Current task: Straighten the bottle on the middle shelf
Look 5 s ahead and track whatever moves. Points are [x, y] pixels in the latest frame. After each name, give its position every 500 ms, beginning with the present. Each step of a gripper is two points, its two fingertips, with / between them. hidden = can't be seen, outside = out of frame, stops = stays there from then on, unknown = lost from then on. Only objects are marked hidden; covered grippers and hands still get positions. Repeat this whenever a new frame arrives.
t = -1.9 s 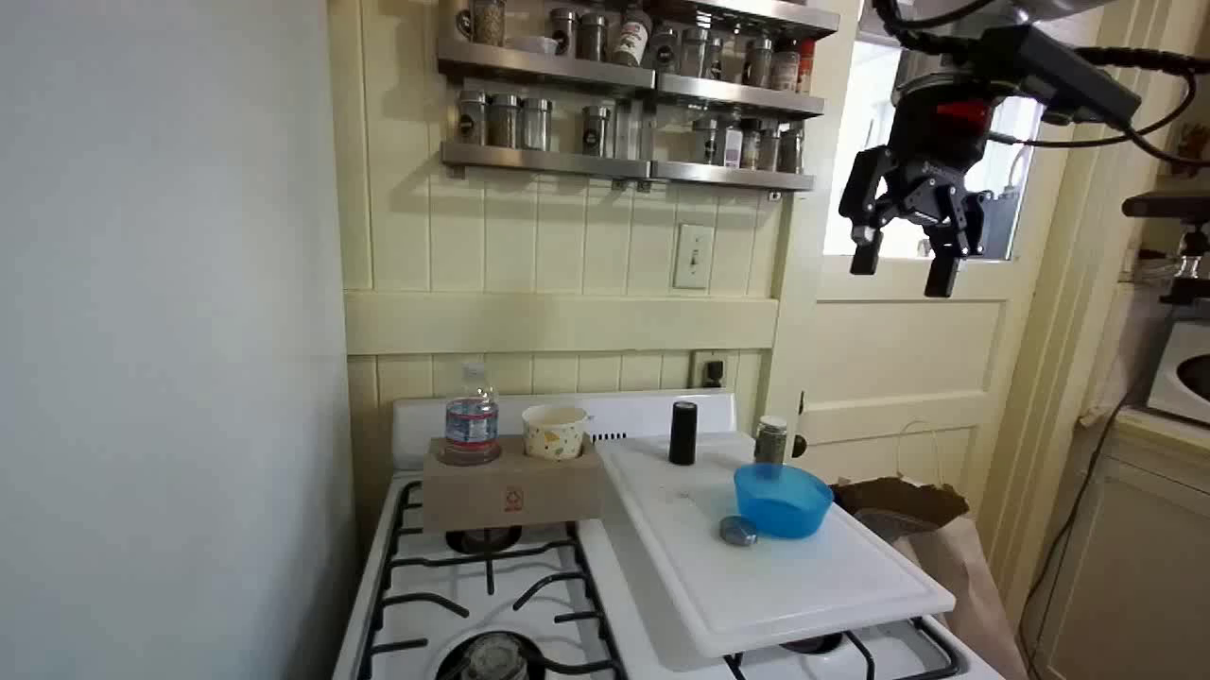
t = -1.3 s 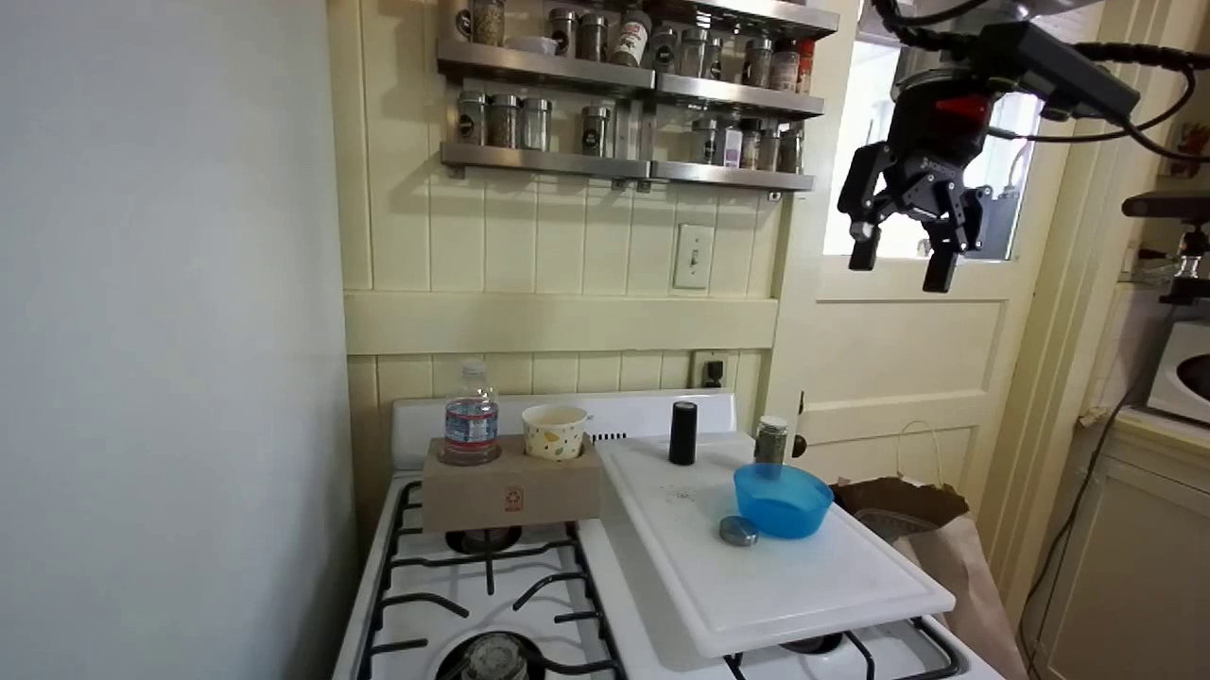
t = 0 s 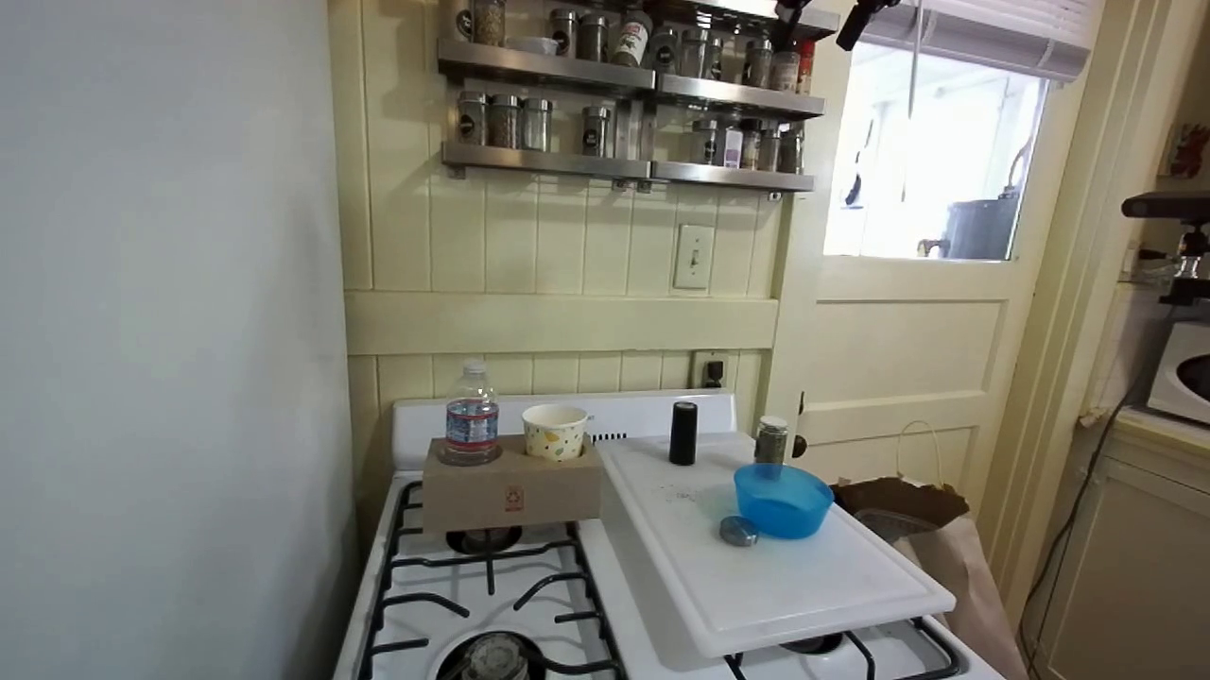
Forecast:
gripper: [843, 46]/[781, 47] [844, 50]/[783, 51] outside outside outside outside [719, 1]/outside [709, 7]/outside [702, 0]/outside [672, 18]/outside [656, 32]/outside

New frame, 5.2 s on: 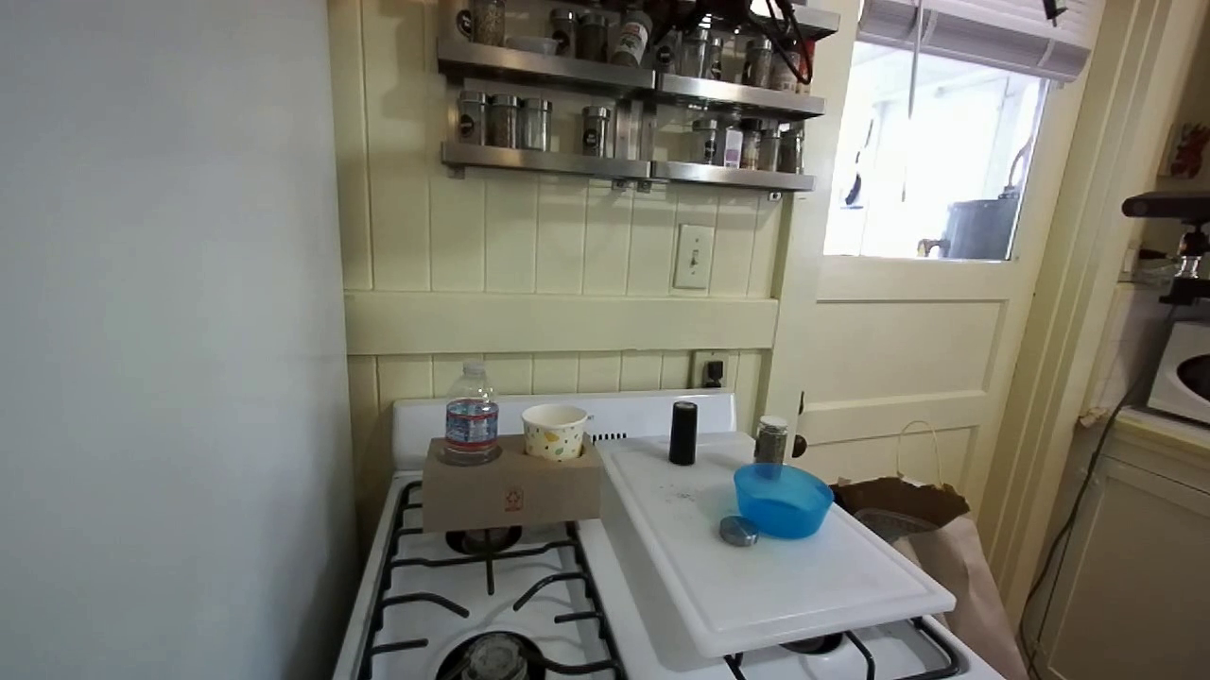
gripper: [653, 38]/[605, 2] [651, 49]/[603, 14] [647, 52]/[610, 25] [652, 57]/[613, 29] [647, 63]/[613, 39] [641, 67]/[615, 49] stops

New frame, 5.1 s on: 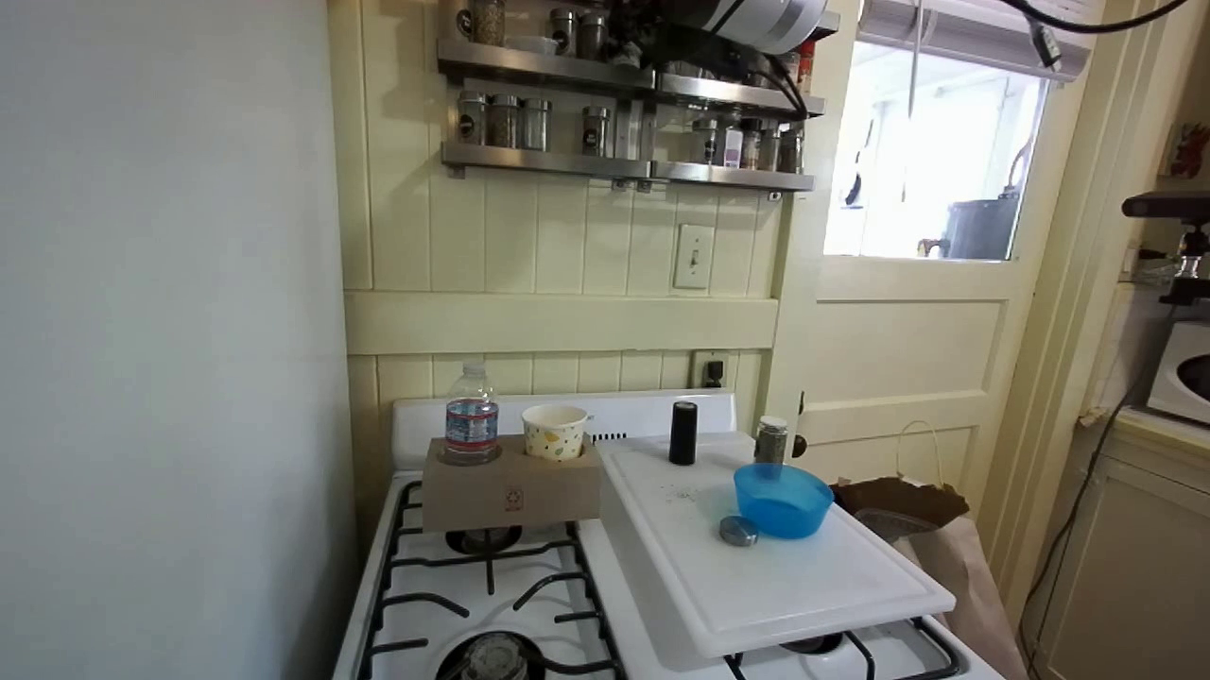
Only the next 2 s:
gripper: [639, 61]/[610, 52] [656, 54]/[607, 37] [657, 50]/[608, 31] [690, 32]/[635, 4] [772, 11]/outside

